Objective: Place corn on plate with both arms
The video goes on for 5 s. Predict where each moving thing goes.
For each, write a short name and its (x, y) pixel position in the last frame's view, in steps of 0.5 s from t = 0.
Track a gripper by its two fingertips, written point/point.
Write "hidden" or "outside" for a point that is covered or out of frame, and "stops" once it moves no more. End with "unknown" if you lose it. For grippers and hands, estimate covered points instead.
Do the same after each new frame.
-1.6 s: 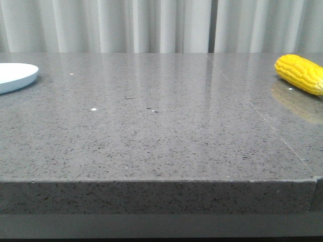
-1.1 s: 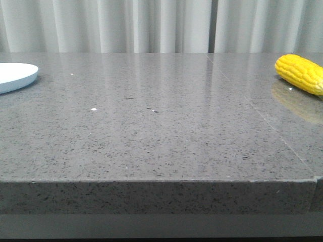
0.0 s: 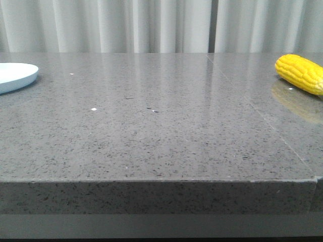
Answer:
light blue plate: (15, 77) (15, 77) (15, 77) (15, 77) (15, 77) (15, 77) (16, 77) (20, 72) (46, 55) (109, 69) (138, 95)
robot's left gripper: outside outside outside outside outside outside outside outside outside (77, 44)/(78, 44) (94, 62)/(107, 58)

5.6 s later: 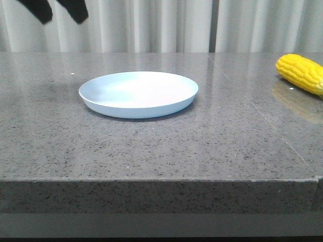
yellow corn cob: (302, 74) (302, 74) (302, 74) (302, 74) (302, 74) (302, 74) (302, 74) (297, 67) (246, 23) (196, 49) (145, 76)
robot's right gripper: outside outside outside outside outside (322, 38)/outside (286, 70)/outside (292, 76)/(316, 77) (216, 24)/(238, 26) (143, 55)/(166, 61) (132, 67)/(167, 76)

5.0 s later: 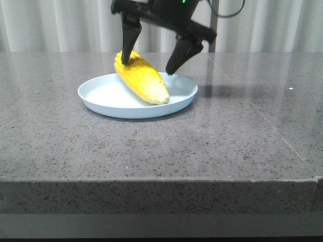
robot's right gripper: (133, 64)/(168, 72) outside outside outside outside outside stops

